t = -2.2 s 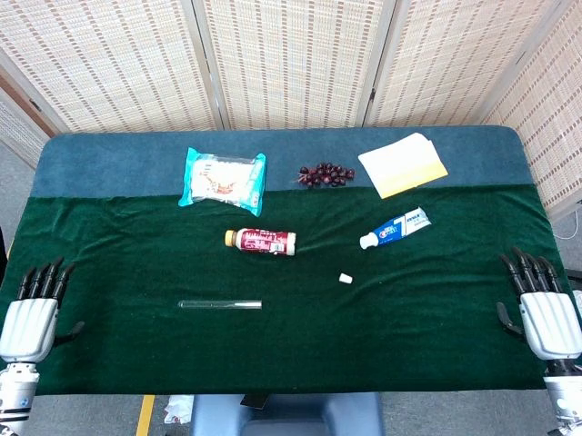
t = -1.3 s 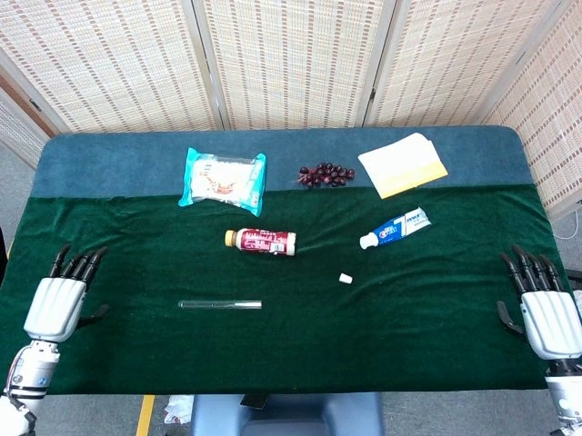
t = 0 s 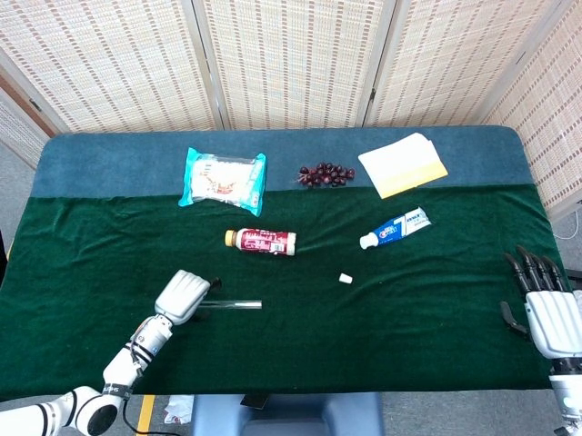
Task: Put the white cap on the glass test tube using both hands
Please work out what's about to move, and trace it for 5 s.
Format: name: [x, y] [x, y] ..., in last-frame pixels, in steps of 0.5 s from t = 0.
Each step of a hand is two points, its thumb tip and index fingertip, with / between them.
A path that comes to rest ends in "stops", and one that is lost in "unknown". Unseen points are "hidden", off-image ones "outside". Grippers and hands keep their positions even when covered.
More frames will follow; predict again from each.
glass test tube: [220, 304] [219, 302] [218, 298] [218, 296] [213, 294] [206, 292] [194, 294] [189, 295] stops
left robot hand: [208, 312]/[218, 282] [213, 308]/[224, 284] [216, 304]/[226, 283] [218, 303]/[226, 283] [215, 299]/[221, 281] [210, 296]/[213, 280] [199, 298]/[201, 282] [194, 299]/[196, 282] stops
right robot hand: [503, 302]/[506, 253] [507, 303]/[509, 254] [508, 304]/[512, 256] [509, 305]/[514, 256] [506, 304]/[510, 255] [488, 299]/[487, 251] [418, 288]/[399, 246] [375, 290]/[355, 263] [355, 289]/[340, 271] [352, 286]/[341, 275] [362, 287]/[351, 276]
human hand: outside outside outside outside outside [9, 202]/[5, 209] [7, 204]/[13, 210] [7, 208]/[13, 208] [4, 204]/[8, 212] outside [12, 210]/[21, 213]

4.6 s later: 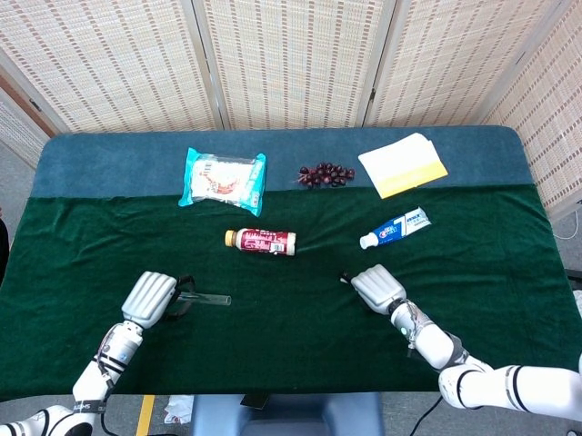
glass test tube: [185, 296] [187, 297] [188, 297] [189, 298] [189, 300] [190, 301] [189, 301] [188, 301] [186, 301] [191, 293] [218, 294]
small white cap: [346, 279] [355, 281] [356, 281] [356, 281] [356, 281] [356, 281] [356, 281] [356, 281] [356, 281] [352, 275] [320, 278]
left robot hand: [191, 300]/[192, 284] [193, 301]/[194, 285] [193, 301]/[195, 285] [194, 302]/[195, 286] [193, 304]/[195, 288] [194, 304]/[196, 289] [194, 304]/[196, 289] [193, 304]/[194, 289] [192, 304]/[193, 289] [196, 298]/[197, 281] [222, 300]/[222, 282]
right robot hand: [353, 286]/[342, 275] [365, 287]/[354, 276] [375, 286]/[359, 260] [381, 294]/[365, 250] [375, 293]/[366, 255] [367, 288]/[359, 262] [361, 287]/[353, 265] [358, 286]/[351, 268] [357, 286]/[351, 270] [352, 282]/[346, 263] [323, 283]/[316, 264]
human hand: outside [12, 210]/[21, 213] [4, 203]/[9, 210] [13, 199]/[16, 209] [10, 200]/[11, 209] [9, 200]/[19, 206] outside [6, 208]/[13, 214] [13, 219]/[22, 215] outside [9, 213]/[21, 212]

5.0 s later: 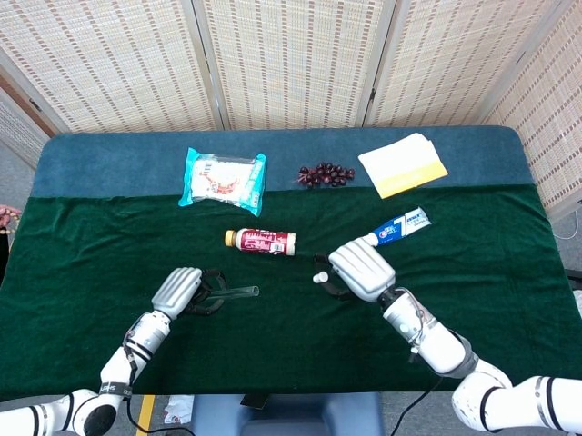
glass test tube: [218, 294] [233, 295] [239, 294] [238, 297] [237, 298] [236, 297] [233, 296] [228, 292] [225, 286] [226, 283] [227, 281]
small white cap: [320, 278] [292, 289] [280, 288] [276, 289] [273, 290] [272, 292] [270, 292] [268, 295] [266, 294] [264, 294] [263, 298]
left robot hand: [222, 300]/[222, 282] [236, 301]/[238, 285] [242, 301]/[244, 285] [243, 302]/[244, 287] [244, 302]/[245, 288] [243, 302]/[244, 287] [241, 301]/[242, 286] [235, 297]/[235, 281] [230, 292]/[231, 274] [228, 289]/[231, 268] [211, 284]/[216, 258]
right robot hand: [323, 283]/[316, 264] [296, 294]/[287, 276] [284, 293]/[275, 275] [280, 294]/[271, 275] [278, 295]/[269, 276] [276, 297]/[266, 278] [275, 297]/[260, 269] [293, 287]/[269, 246] [341, 273]/[322, 227] [384, 268]/[372, 221] [420, 268]/[412, 221]
human hand: [9, 213]/[21, 212] [6, 210]/[11, 216] [4, 210]/[8, 216] [2, 204]/[3, 210] outside [2, 203]/[1, 207] outside [4, 207]/[8, 213] [3, 204]/[5, 211] outside outside

